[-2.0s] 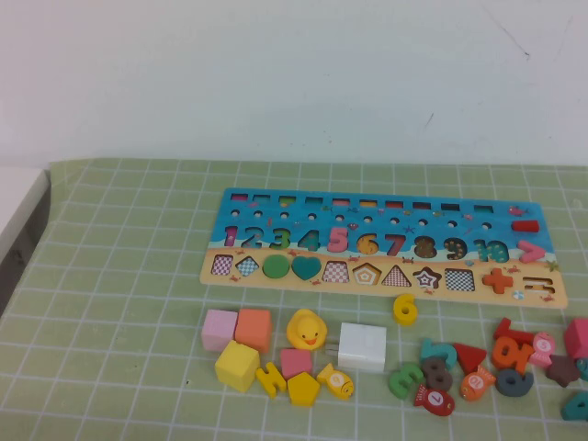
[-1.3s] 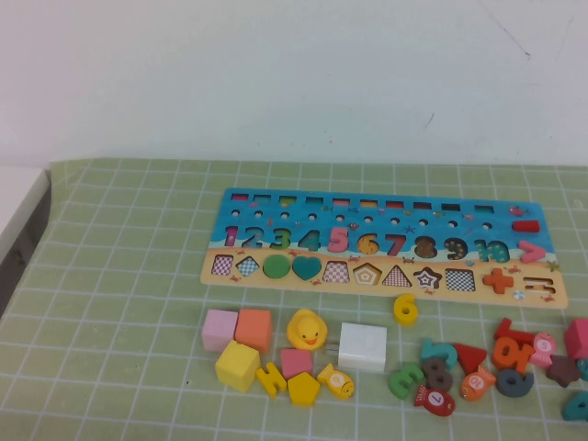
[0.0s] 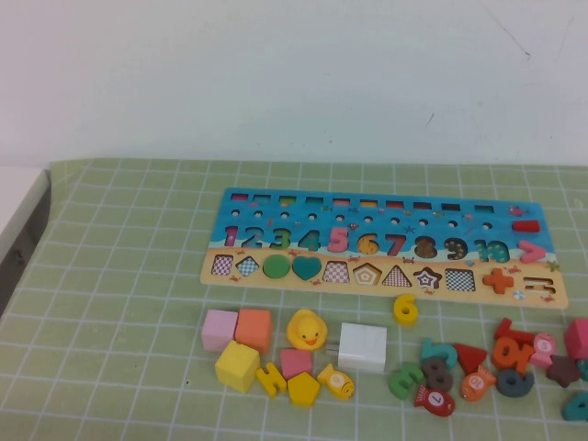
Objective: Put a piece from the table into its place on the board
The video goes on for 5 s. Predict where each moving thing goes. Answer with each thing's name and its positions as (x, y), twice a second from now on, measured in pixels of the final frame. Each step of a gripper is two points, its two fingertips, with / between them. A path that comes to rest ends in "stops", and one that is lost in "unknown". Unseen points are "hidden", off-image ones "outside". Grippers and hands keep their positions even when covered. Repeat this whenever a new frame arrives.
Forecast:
robot's right gripper: outside outside outside (549, 296)/(549, 296) (423, 289)/(424, 288) (384, 279)/(417, 273) (383, 309)/(416, 308) (389, 308)/(413, 306) (393, 315)/(418, 313) (384, 282)/(408, 279) (393, 294)/(417, 289)

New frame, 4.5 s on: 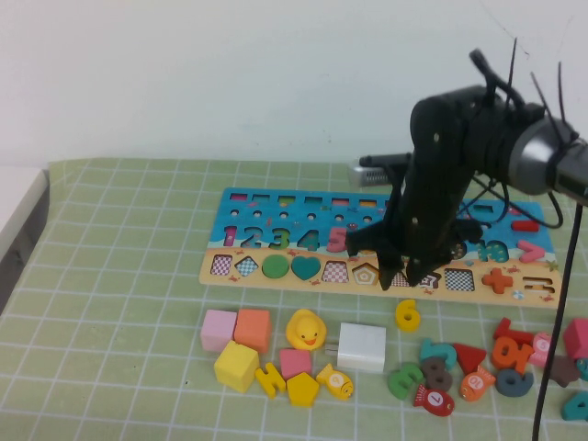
yellow number 6 piece: (408, 315) (408, 315) (408, 315) (405, 316) (401, 317) (398, 318) (399, 319) (400, 297) (375, 234) (370, 240) (369, 240)
robot's right gripper: (384, 282)/(408, 279) (393, 294)/(417, 289) (396, 311)/(420, 307) (384, 316)/(412, 313) (381, 316)/(411, 313) (379, 314)/(407, 312) (381, 319)/(408, 316) (390, 299)/(413, 296) (358, 220)/(380, 217) (358, 238)/(379, 235) (353, 239)/(373, 237)

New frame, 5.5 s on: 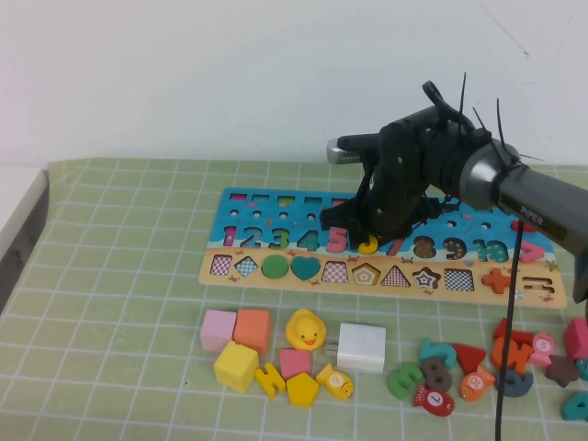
robot's right gripper: (356, 242)/(376, 240) (349, 244)/(379, 239) (341, 220)/(365, 217) (356, 237)/(356, 237) (409, 144)/(409, 144) (496, 45)/(496, 45) outside outside (547, 124)/(547, 124) outside outside

